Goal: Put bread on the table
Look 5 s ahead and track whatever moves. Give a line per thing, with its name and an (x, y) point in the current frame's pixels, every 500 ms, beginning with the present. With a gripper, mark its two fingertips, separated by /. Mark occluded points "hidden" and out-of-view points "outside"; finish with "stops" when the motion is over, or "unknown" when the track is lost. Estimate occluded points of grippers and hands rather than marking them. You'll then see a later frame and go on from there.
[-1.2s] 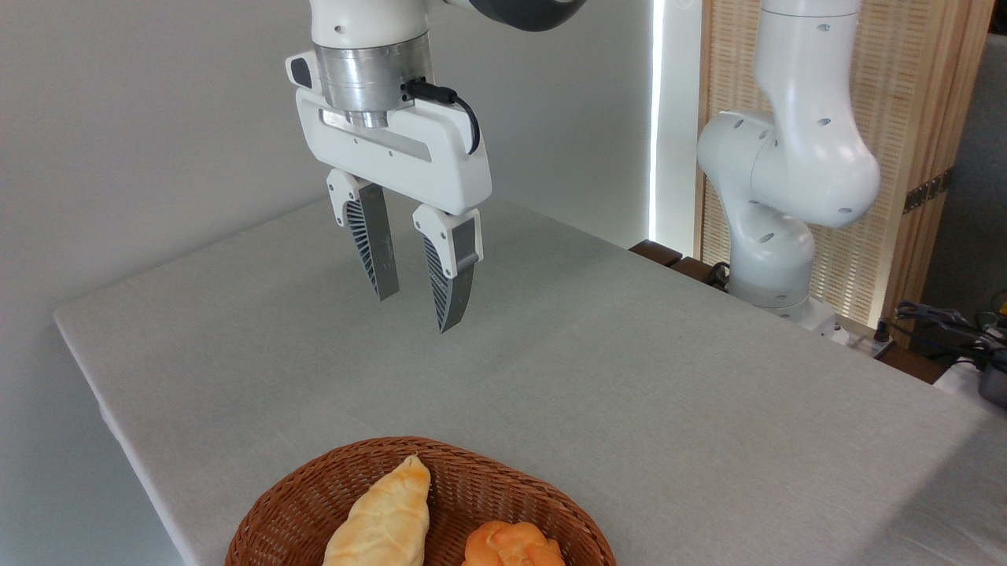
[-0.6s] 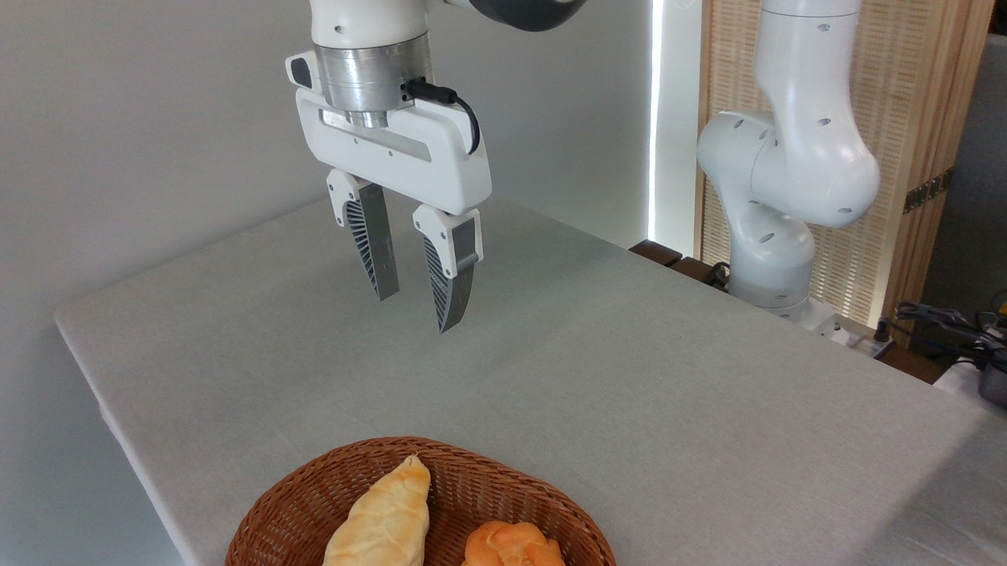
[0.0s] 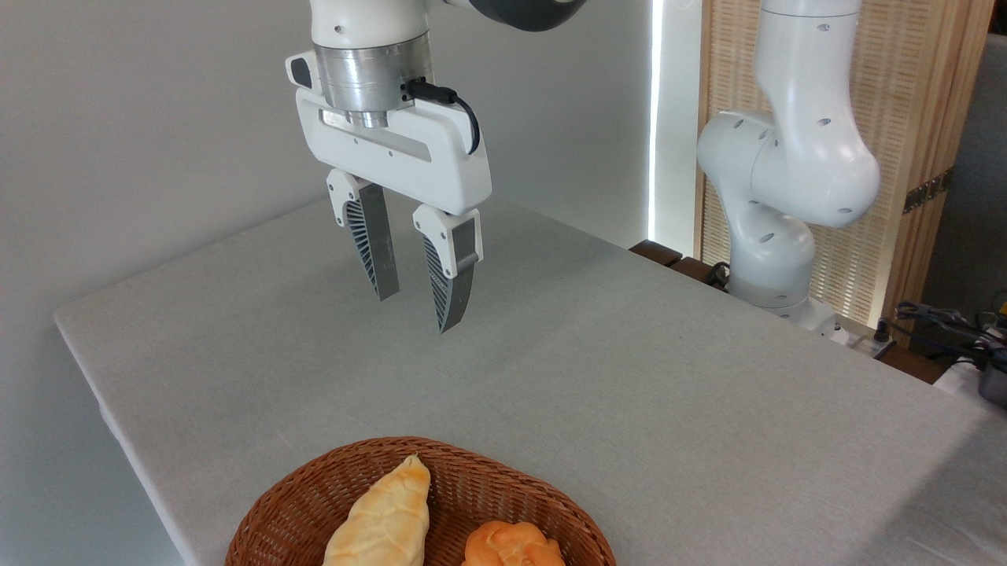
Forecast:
robot gripper: (389, 296)/(450, 329) (389, 296)/(450, 329) (389, 296)/(450, 329) (389, 296)/(450, 329) (389, 296)/(450, 329) (378, 312)/(439, 346) (365, 332)/(425, 368) (351, 415)/(422, 451) (338, 499)/(419, 534) (334, 536)/(412, 564) (338, 542)/(416, 564)

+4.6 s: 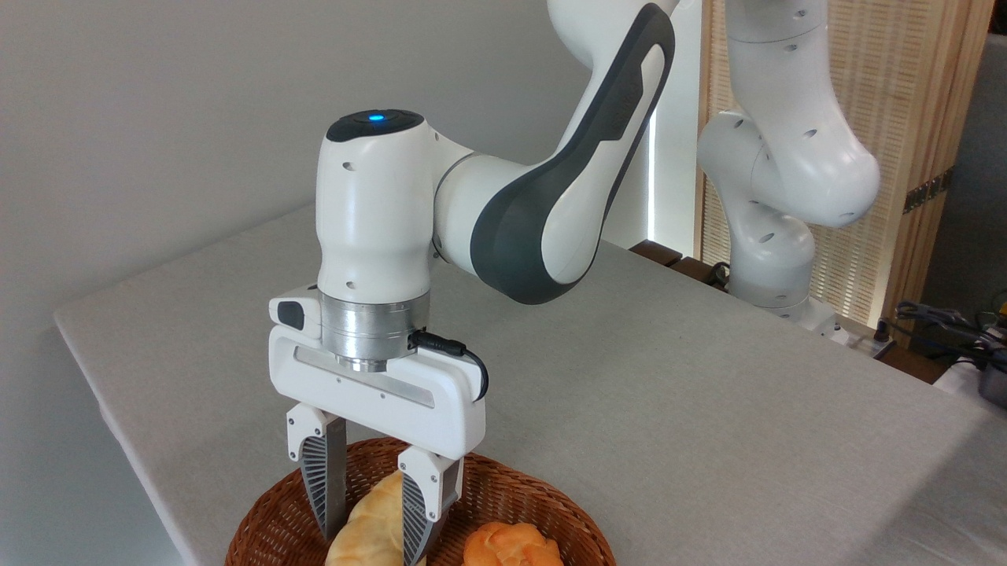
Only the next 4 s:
long pale braided bread: (378, 541) (379, 541) (377, 541) (368, 540) (359, 538) (390, 468) (431, 381) (448, 348) (450, 351)
robot gripper: (335, 539)/(412, 564) (338, 542)/(417, 564) (338, 544)/(416, 564) (335, 536)/(404, 562) (331, 526)/(390, 556) (367, 453)/(416, 482) (413, 365)/(451, 390) (433, 333)/(470, 358) (436, 336)/(474, 363)

